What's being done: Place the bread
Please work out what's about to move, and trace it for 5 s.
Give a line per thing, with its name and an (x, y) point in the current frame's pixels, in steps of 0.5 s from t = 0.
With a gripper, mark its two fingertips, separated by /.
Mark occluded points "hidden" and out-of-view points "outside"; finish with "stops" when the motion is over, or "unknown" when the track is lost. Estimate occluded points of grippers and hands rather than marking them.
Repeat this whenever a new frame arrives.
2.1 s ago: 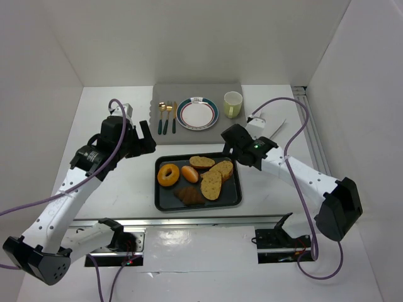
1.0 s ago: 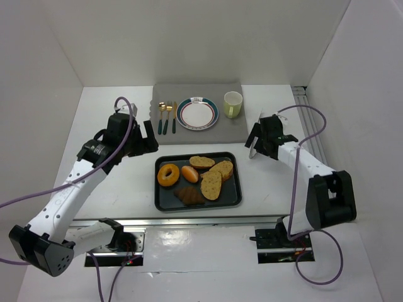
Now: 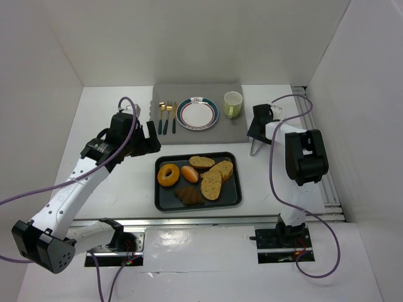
metal tongs: (261, 133) (262, 128) (258, 149) (246, 174) (242, 180) (243, 179) (244, 171) (239, 155) (221, 124) (208, 115) (214, 128)
large bread slice: (220, 171) (220, 171) (220, 171) (220, 171) (220, 171) (222, 168) (224, 162) (216, 143) (199, 112) (190, 108) (191, 113)
robot's left gripper: (138, 148)/(159, 145) (137, 148)/(158, 145) (136, 145)/(158, 142) (137, 145)/(158, 143) (133, 145)/(155, 143) (132, 145)/(154, 144) (133, 145)/(155, 144) (130, 145)/(152, 142) (128, 145)/(150, 142) (125, 144)/(146, 139) (126, 144)/(147, 139)
robot's right gripper: (255, 136)/(269, 141) (262, 137)/(267, 140) (255, 148)/(262, 150) (241, 178)/(248, 181) (240, 181)/(249, 185) (239, 183)/(248, 187) (244, 174)/(246, 175) (239, 160)/(241, 161) (220, 127)/(222, 128) (208, 123)/(210, 124) (206, 119)/(215, 121)

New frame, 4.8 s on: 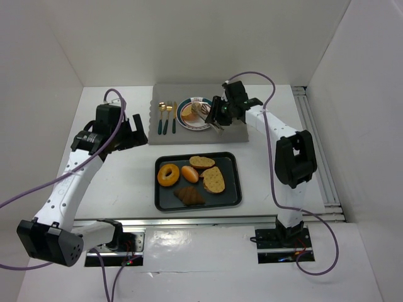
metal tongs: (207, 116) (222, 142) (236, 173) (236, 187) (234, 190) (238, 180) (238, 172) (230, 155) (212, 120) (213, 118) (247, 107)
large bread slice: (213, 180) (213, 180) (213, 180) (212, 180) (210, 180) (212, 167) (211, 160) (204, 142) (192, 108) (202, 114) (202, 114)
robot's right gripper: (206, 122)/(213, 124) (216, 121)/(226, 123) (235, 178)/(244, 179) (234, 191)/(245, 191) (234, 195)/(240, 195) (238, 185)/(240, 185) (237, 173)/(239, 173) (232, 162)/(234, 162) (212, 124)/(215, 124) (212, 121)/(222, 123) (227, 108)/(239, 110)

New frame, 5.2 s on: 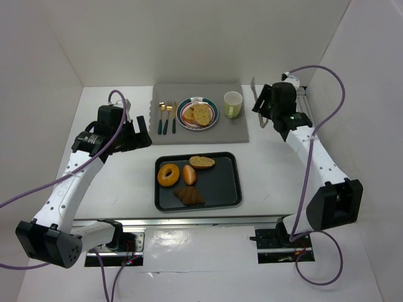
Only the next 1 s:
metal tongs: (261, 103) (265, 128) (265, 131)
robot's right gripper: (256, 105)/(270, 110) (259, 130)/(273, 136) (261, 117)/(278, 126)

